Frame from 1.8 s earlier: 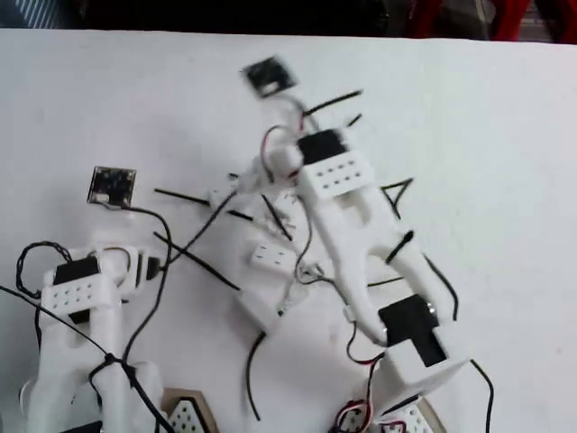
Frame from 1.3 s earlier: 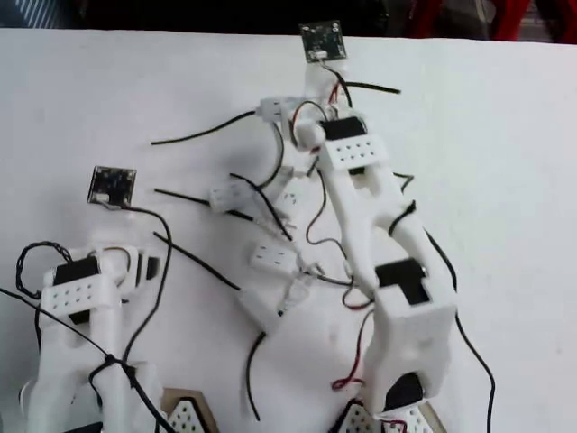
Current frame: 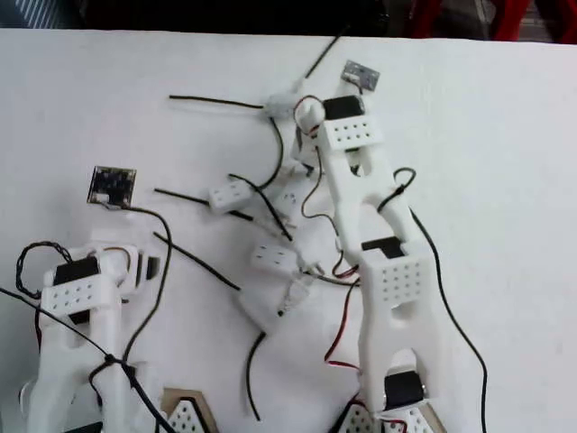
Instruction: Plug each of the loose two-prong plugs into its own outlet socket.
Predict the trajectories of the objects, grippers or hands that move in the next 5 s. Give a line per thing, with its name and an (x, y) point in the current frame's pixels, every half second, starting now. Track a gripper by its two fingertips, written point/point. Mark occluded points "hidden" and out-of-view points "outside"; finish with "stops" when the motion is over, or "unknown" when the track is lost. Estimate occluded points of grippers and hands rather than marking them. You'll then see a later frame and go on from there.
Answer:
white two-prong plug with black cord: (271, 226) (271, 226) (271, 226) (270, 229) (270, 231) (270, 231) (270, 231) hidden hidden hidden (300, 260)
white outlet socket with black cord: (291, 197) (291, 197) (292, 198) (303, 206) (319, 221) (335, 236) (335, 236) hidden (335, 236) stops
right gripper: (299, 165)/(323, 164) (288, 171)/(311, 168) (288, 173)/(311, 170) (294, 187)/(314, 182) (311, 194)/(331, 189) (325, 198)/(345, 194) (279, 222)/(298, 213) (241, 241)/(260, 228) (249, 242)/(267, 229) (262, 235)/(280, 224) (300, 226)/(319, 214)

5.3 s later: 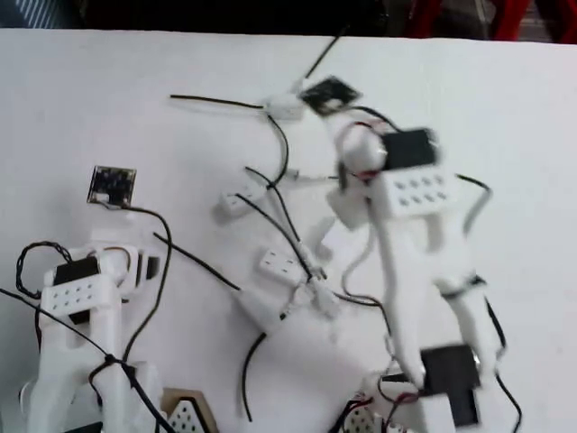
white two-prong plug with black cord: (323, 297) (323, 301) (322, 301) (323, 302) (328, 301) (322, 250) (325, 215) (338, 212) (352, 210) stops
left gripper: (122, 262)/(135, 263) (122, 262)/(135, 263) (122, 262)/(135, 263) (122, 262)/(135, 263) (122, 262)/(135, 263) (122, 262)/(135, 263) (145, 246)/(158, 252) (184, 219)/(197, 234) (223, 193)/(236, 216) (231, 190)/(245, 217) (231, 193)/(246, 223)
right gripper: (347, 226)/(368, 213) (361, 266)/(381, 253) (330, 299)/(351, 284) (318, 309)/(336, 296) (321, 304)/(334, 294) (317, 262)/(330, 255) (320, 231)/(334, 225) (331, 223)/(345, 219) (341, 215)/(357, 212) stops

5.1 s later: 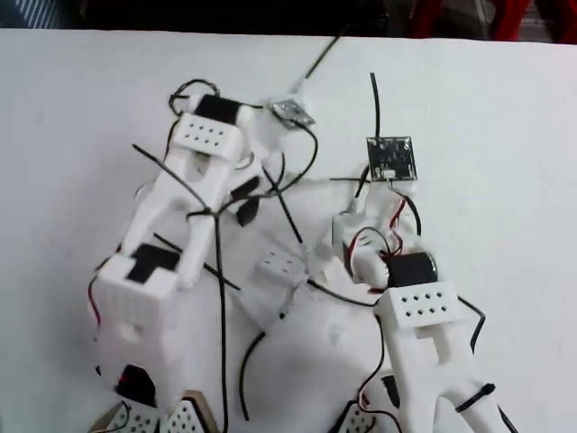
white outlet socket with black cord: (243, 200) (241, 233) (239, 240) (238, 243) (240, 242) stops
white two-prong plug with black cord: (353, 212) (353, 212) (321, 211) (266, 213) (247, 219) (229, 226) (237, 229) (241, 230) (242, 230) hidden hidden
left gripper: (231, 194)/(246, 224) (217, 218)/(237, 244) (164, 231)/(197, 245) (112, 263)/(151, 264) (111, 274)/(149, 273) (110, 285)/(147, 283) stops
right gripper: (343, 215)/(360, 213) (343, 215)/(360, 213) (311, 215)/(329, 213) (255, 218)/(275, 213) (238, 223)/(256, 216) (221, 227)/(238, 219) (227, 234)/(243, 226) (228, 238)/(244, 230) (228, 239)/(244, 230) (231, 238)/(246, 229) (230, 234)/(246, 225)

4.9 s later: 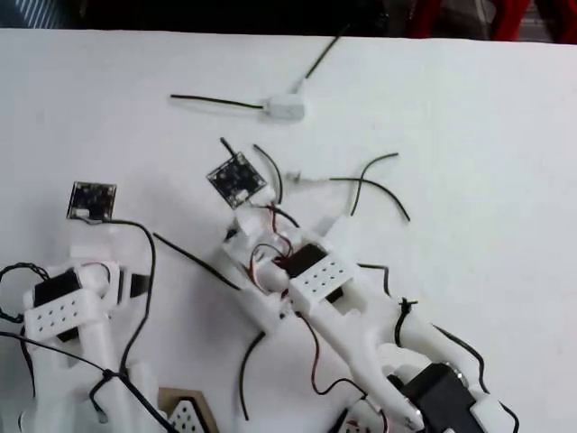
white outlet socket with black cord: (243, 240) (243, 240) (243, 242) (242, 243) (221, 216) (285, 141) (311, 124) (313, 127) (309, 133) stops
white outlet socket with black cord: (335, 236) (335, 236) (335, 236) (335, 236) (335, 236) (335, 236) (335, 236) (335, 236) (335, 236) (337, 240) (359, 258)
white two-prong plug with black cord: (307, 178) (307, 178) (307, 178) (307, 178) (307, 178) hidden (307, 178) (307, 178) (309, 179) (315, 203) (343, 242)
right gripper: (230, 234)/(245, 225) (233, 234)/(248, 225) (230, 245)/(245, 235) (229, 249)/(244, 238) (202, 224)/(217, 214) (257, 141)/(274, 134) (288, 117)/(305, 112) (292, 126)/(311, 121) (291, 157)/(314, 152) (299, 200)/(323, 195) (338, 235)/(359, 230)

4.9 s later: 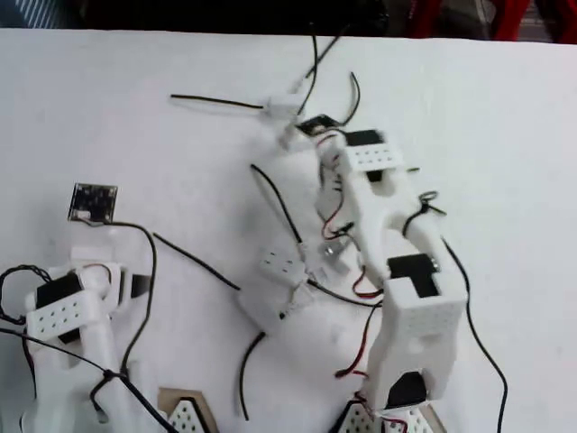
white outlet socket with black cord: (355, 256) (374, 267) (380, 267) (380, 267) (380, 267) (380, 267) hidden hidden (380, 267) hidden hidden
white two-prong plug with black cord: (341, 242) (350, 245) (348, 246) (347, 246) (348, 248) (350, 250) (350, 250) (344, 251) (329, 244) (308, 231) (291, 235)
left gripper: (111, 285)/(149, 285) (111, 285)/(149, 285) (111, 285)/(149, 285) (111, 285)/(149, 285) (111, 285)/(149, 285) (111, 285)/(149, 285) (111, 285)/(149, 285) (111, 285)/(149, 285) (116, 276)/(154, 276) (135, 253)/(175, 256) (180, 235)/(218, 248)
right gripper: (332, 235)/(352, 228) (364, 237)/(386, 236) (337, 231)/(361, 229) (332, 238)/(358, 237) (333, 245)/(359, 243) (334, 251)/(360, 246) (337, 257)/(358, 250) (332, 255)/(349, 249) (319, 248)/(334, 242) (298, 241)/(312, 234) (277, 240)/(291, 232)

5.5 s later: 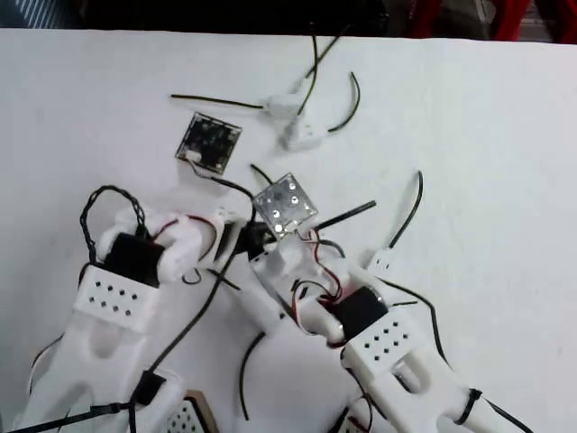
white two-prong plug with black cord: (275, 239) (320, 216) (382, 193) (413, 188) (414, 188) (415, 188) (415, 188) (415, 188) (408, 189) (335, 212) (290, 226)
white outlet socket with black cord: hidden (282, 267) (282, 267) (283, 264) (289, 249) (295, 233) (245, 206) (241, 236) (239, 240) stops
white two-prong plug with black cord: hidden hidden (313, 262) (314, 261) (318, 256) (322, 251) (324, 248) (324, 248) (324, 248) hidden hidden
left gripper: (225, 216)/(261, 240) (208, 232)/(243, 252) (224, 256)/(249, 286) (256, 249)/(261, 281) (264, 240)/(270, 267) (272, 231)/(279, 253) (225, 214)/(234, 234) (224, 237)/(240, 265) (200, 206)/(227, 229) (143, 242)/(178, 249) (108, 263)/(148, 262)
right gripper: (256, 238)/(270, 229) (299, 215)/(314, 210) (360, 181)/(377, 185) (395, 173)/(415, 180) (395, 173)/(415, 180) (396, 172)/(415, 181) (396, 172)/(415, 181) (396, 172)/(415, 181) (389, 174)/(408, 182) (313, 209)/(331, 208) (268, 229)/(285, 223)

